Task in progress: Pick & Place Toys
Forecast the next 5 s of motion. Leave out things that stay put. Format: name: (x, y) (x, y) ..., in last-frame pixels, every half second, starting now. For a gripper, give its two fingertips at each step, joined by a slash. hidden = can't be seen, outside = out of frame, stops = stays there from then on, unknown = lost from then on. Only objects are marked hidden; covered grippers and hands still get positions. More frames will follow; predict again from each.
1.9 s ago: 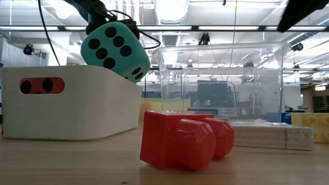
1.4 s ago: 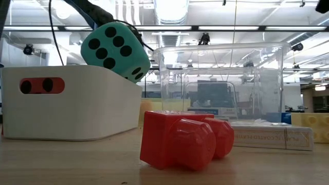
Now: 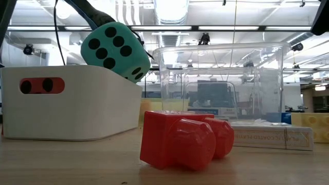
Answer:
robot's left gripper: (116, 111)/(119, 110) (115, 111)/(120, 108) (112, 94)/(117, 92) (107, 68)/(112, 62) (102, 55)/(104, 46) (100, 55)/(102, 45) (99, 55)/(103, 45) stops
robot's right gripper: outside/(319, 34) outside/(319, 34) outside/(322, 33) outside outside outside outside outside (324, 106)/outside (315, 115)/outside (320, 119)/(321, 120)

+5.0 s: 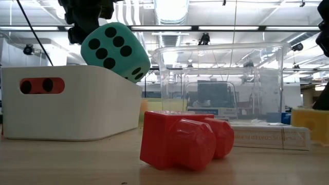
robot's left gripper: (97, 55)/(100, 45) (101, 52)/(103, 41) outside outside outside outside outside outside outside outside outside
robot's right gripper: (320, 119)/(321, 120) (316, 73)/(316, 74) outside outside outside outside outside outside outside outside outside

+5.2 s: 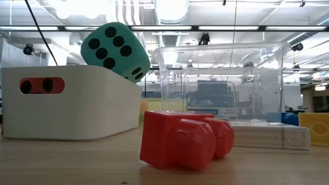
robot's left gripper: outside (132, 9)/(133, 4) (115, 70)/(117, 68) (107, 91)/(110, 91) (108, 103)/(110, 103) (108, 105)/(110, 105) (109, 105)/(111, 104) (107, 106)/(108, 105) (109, 102)/(113, 100) (96, 86)/(100, 82) (52, 72)/(21, 67)

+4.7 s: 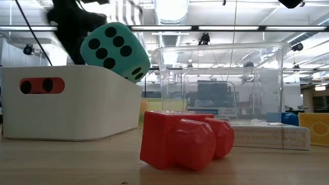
red toy block: (9, 125) (9, 125) (9, 125) (9, 125) (6, 124) (5, 124) (31, 79) (57, 33) hidden hidden hidden
robot's left gripper: (84, 73)/(80, 66) (46, 78)/(11, 74) (33, 109)/outside (32, 123)/outside (23, 125)/outside (1, 130)/outside (5, 95)/outside (68, 36)/(69, 33) (104, 55)/(106, 54) (124, 73)/(126, 73) (126, 88)/(127, 89)

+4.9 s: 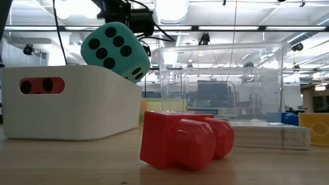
robot's left gripper: (126, 86)/(127, 87) (127, 92)/(128, 92) (122, 98)/(123, 98) (113, 107)/(113, 107) (113, 107)/(113, 107) (112, 106)/(113, 107) (112, 102)/(114, 104) (101, 80)/(104, 78) (58, 59)/(56, 52) outside outside

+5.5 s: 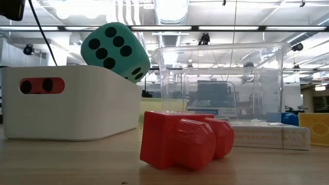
robot's left gripper: outside outside outside outside outside outside outside outside (59, 41)/(63, 41) (109, 73)/(112, 72) (117, 75)/(120, 74)

